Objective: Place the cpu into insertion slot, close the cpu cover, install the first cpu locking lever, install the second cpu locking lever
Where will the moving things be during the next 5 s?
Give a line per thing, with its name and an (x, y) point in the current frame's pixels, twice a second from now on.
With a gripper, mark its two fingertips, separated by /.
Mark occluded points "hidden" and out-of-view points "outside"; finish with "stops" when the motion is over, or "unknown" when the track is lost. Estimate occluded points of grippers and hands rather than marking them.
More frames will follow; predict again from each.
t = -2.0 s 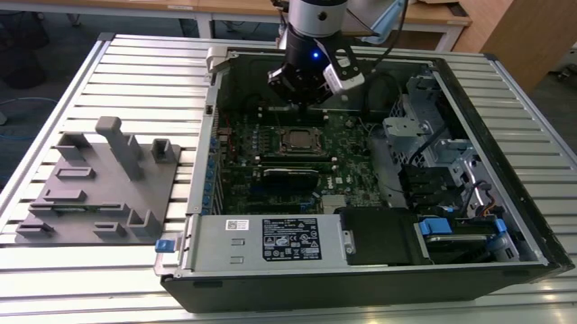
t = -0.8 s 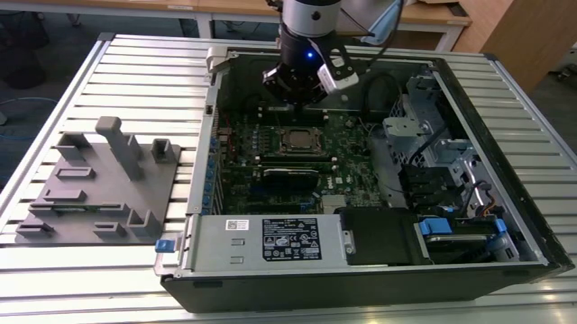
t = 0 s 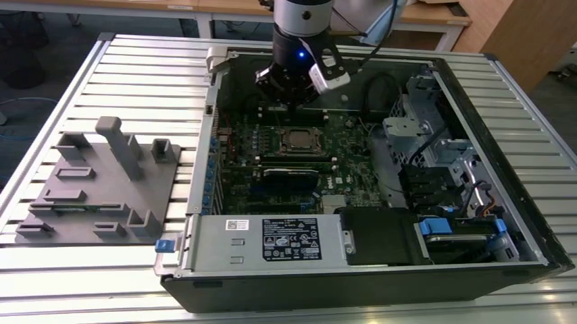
gripper: (291, 123)/(291, 123) (287, 123)/(287, 123) (284, 123)/(284, 123) (281, 123)/(281, 123) (278, 123)/(278, 123) (276, 123)/(276, 123) (273, 123)/(273, 123) stops

